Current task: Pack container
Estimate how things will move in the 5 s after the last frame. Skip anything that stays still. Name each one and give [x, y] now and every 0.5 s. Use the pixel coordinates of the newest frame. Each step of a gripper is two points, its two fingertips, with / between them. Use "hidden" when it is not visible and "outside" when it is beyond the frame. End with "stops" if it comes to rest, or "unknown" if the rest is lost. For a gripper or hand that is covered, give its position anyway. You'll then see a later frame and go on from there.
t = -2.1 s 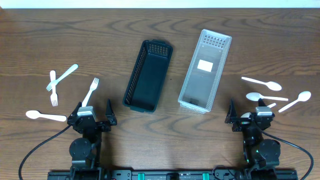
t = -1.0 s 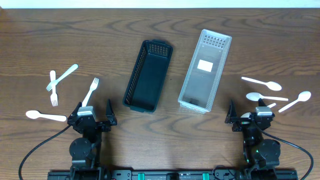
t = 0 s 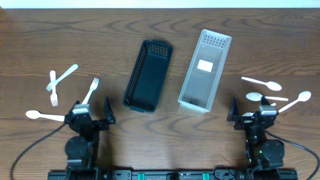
black plastic basket: [148, 76] [148, 76] [148, 76] [151, 78] [155, 81] [158, 82] stops
clear plastic basket: [205, 71] [205, 71] [205, 71] [200, 70] [195, 68] [191, 67] [191, 66] [191, 66] [192, 68] [193, 73] [193, 73]
robot's left gripper: [79, 102]/[106, 98] [75, 72]/[104, 68] [96, 66]/[105, 65] [110, 75]/[110, 75] [132, 83]/[133, 83] [139, 87]/[139, 87] [132, 84]/[133, 84] [111, 75]/[112, 75] [98, 68]/[99, 68] [98, 68]/[99, 68] [91, 70]/[106, 67]
robot's right gripper: [234, 98]/[262, 97] [230, 61]/[260, 58] [247, 57]/[247, 57] [240, 71]/[240, 71] [218, 77]/[218, 77] [205, 80]/[205, 80] [221, 65]/[221, 65] [205, 75]/[205, 75] [194, 97]/[194, 97] [194, 106]/[194, 106] [203, 56]/[214, 53]

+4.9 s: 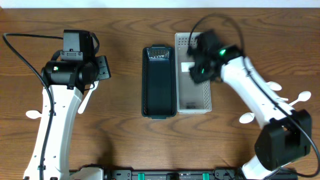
robot's right gripper: [196, 75]/[198, 74] [265, 51]/[292, 65] [267, 62]/[277, 84] [273, 73]/[271, 96] [268, 72]/[266, 94] [264, 74]/[263, 95] [264, 80]/[264, 97] [265, 79]/[266, 97] [265, 75]/[266, 93] [261, 82]/[263, 101] [259, 78]/[261, 96]

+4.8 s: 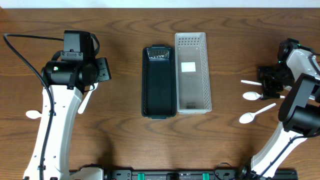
white plastic spoon: [262, 85] [262, 85] [262, 85] [262, 85] [262, 85] [263, 82] [261, 77] [212, 42] [204, 55] [196, 69] [188, 82]
robot's right gripper: [260, 81]/[263, 100] [258, 74]/[260, 92] [257, 74]/[259, 93] [262, 68]/[265, 88] [261, 72]/[264, 91] [262, 82]/[262, 82] [259, 77]/[259, 77] [210, 42]/[210, 42] [189, 76]/[191, 76] [196, 53]/[208, 54] [279, 49]/[287, 69]

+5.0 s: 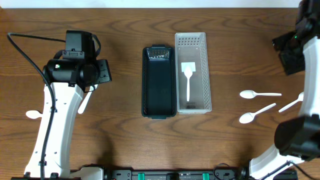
white plastic spoon: [260, 94] [260, 94] [260, 94] [258, 92] [254, 70] [217, 58] [190, 76] [189, 80] stops
robot's right gripper: [279, 49]/[287, 69] [255, 82]/[260, 97] [254, 85]/[258, 99] [256, 93]/[256, 93] [254, 80]/[254, 80] [213, 49]/[213, 49] [191, 74]/[191, 74] [195, 70]/[199, 71] [281, 57]/[287, 67] [262, 96]/[267, 104] [255, 104]/[260, 112]

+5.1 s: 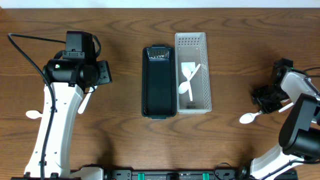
white plastic spoon: [258, 114] [258, 114] [257, 112] [257, 110] [256, 108] [255, 100] [250, 68] [213, 78] [191, 87] stops
robot's right gripper: [255, 104]/[260, 112] [255, 104]/[260, 113] [255, 97]/[261, 106] [258, 95]/[265, 105] [252, 102]/[259, 112] [256, 106]/[257, 107] [248, 61]/[249, 61] [193, 66]/[194, 66] [189, 79]/[196, 80] [221, 41]/[232, 45] [317, 62]/outside

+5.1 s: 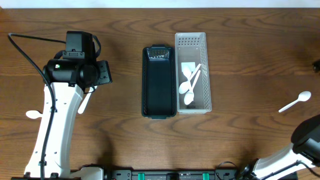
white plastic spoon: [295, 102] [295, 102] [295, 102] [294, 103] [291, 80] [221, 51] [193, 71] stops
robot's left gripper: [91, 77]/[107, 73] [90, 77]/[107, 73] [90, 77]/[107, 73] [90, 77]/[107, 73] [90, 77]/[107, 73] [90, 77]/[108, 73] [89, 79]/[108, 74] [87, 80]/[109, 76] [52, 74]/[84, 71] [68, 79]/[92, 82] [79, 89]/[99, 92]
robot's right gripper: [317, 73]/outside [295, 96]/[305, 110] [292, 95]/[302, 108] [297, 101]/[297, 102] [293, 79]/[294, 80] [219, 42]/[220, 42] [192, 68]/[192, 68] [191, 59]/[201, 59] [261, 26]/[277, 32] [291, 35]/[306, 45] [291, 35]/[306, 45]

